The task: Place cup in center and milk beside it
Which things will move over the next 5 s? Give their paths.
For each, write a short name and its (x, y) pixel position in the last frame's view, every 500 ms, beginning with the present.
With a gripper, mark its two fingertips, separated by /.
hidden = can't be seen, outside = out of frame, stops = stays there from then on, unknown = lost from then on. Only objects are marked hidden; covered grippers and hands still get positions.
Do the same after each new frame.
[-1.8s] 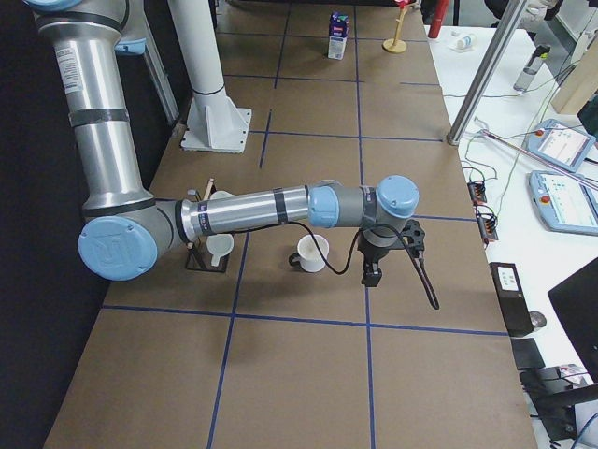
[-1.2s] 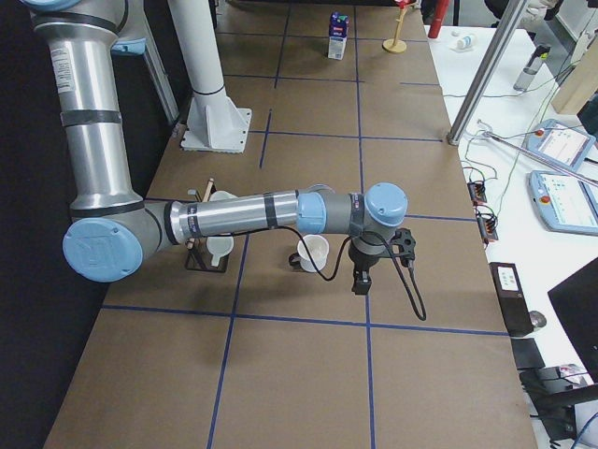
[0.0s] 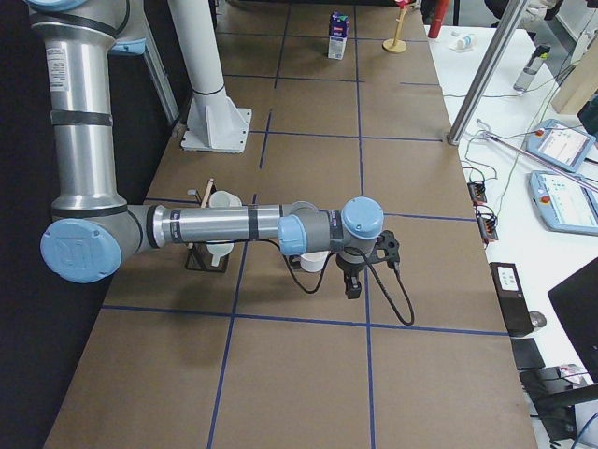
white cup with black handle: (312, 254) (312, 254) (312, 254) (319, 221) (328, 179) (338, 138) (342, 128) stops
right gripper: (353, 298)/(352, 293) (337, 287)/(336, 281) (320, 276)/(319, 269) (322, 236)/(322, 230) (329, 189)/(330, 183) (336, 141)/(338, 136) (340, 130)/(342, 124) (342, 131)/(344, 126) (344, 138)/(346, 132) (347, 159)/(348, 153) (349, 187)/(350, 181)

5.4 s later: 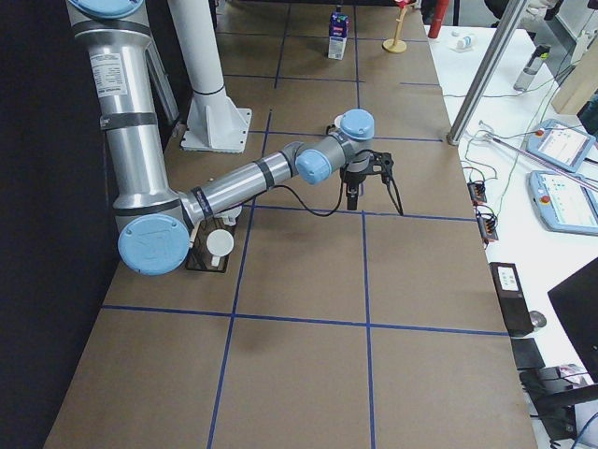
blue and white milk carton: (337, 36) (337, 36) (337, 36) (338, 35) (341, 38) (341, 67) (341, 96) (344, 102) stops
right gripper: (351, 210)/(351, 205) (351, 211)/(351, 206) (351, 212)/(351, 207) (350, 212)/(350, 208) (350, 212)/(350, 208) (349, 212)/(349, 208) (348, 212)/(348, 208) (348, 212)/(348, 208) (348, 213)/(348, 209) (349, 219)/(349, 214) (351, 224)/(351, 218)
left gripper: (338, 13)/(338, 9) (339, 16)/(339, 12) (339, 18)/(339, 14) (340, 20)/(340, 16) (342, 22)/(342, 17) (343, 52)/(343, 47) (344, 82)/(344, 76) (346, 89)/(346, 84) (348, 90)/(348, 85) (348, 78)/(348, 73) (348, 67)/(348, 62)

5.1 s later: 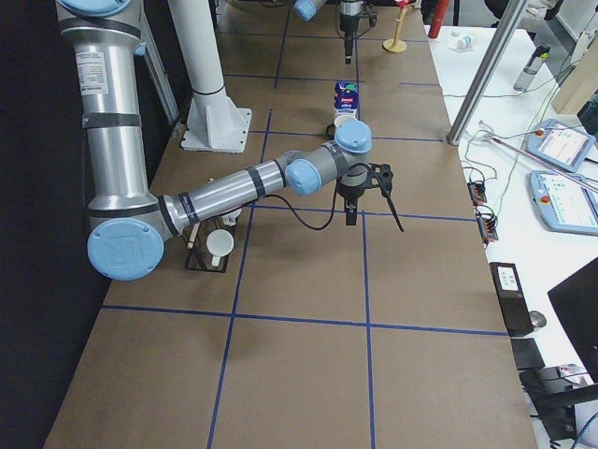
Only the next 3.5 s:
right gripper: (351, 225)/(351, 220) (356, 248)/(355, 243) (354, 262)/(353, 258) (348, 272)/(347, 267) (342, 281)/(342, 276) (340, 285)/(340, 280) (337, 288)/(337, 283) (335, 292)/(335, 286)
left gripper: (348, 64)/(348, 59) (350, 27)/(350, 23) outside outside outside outside outside outside

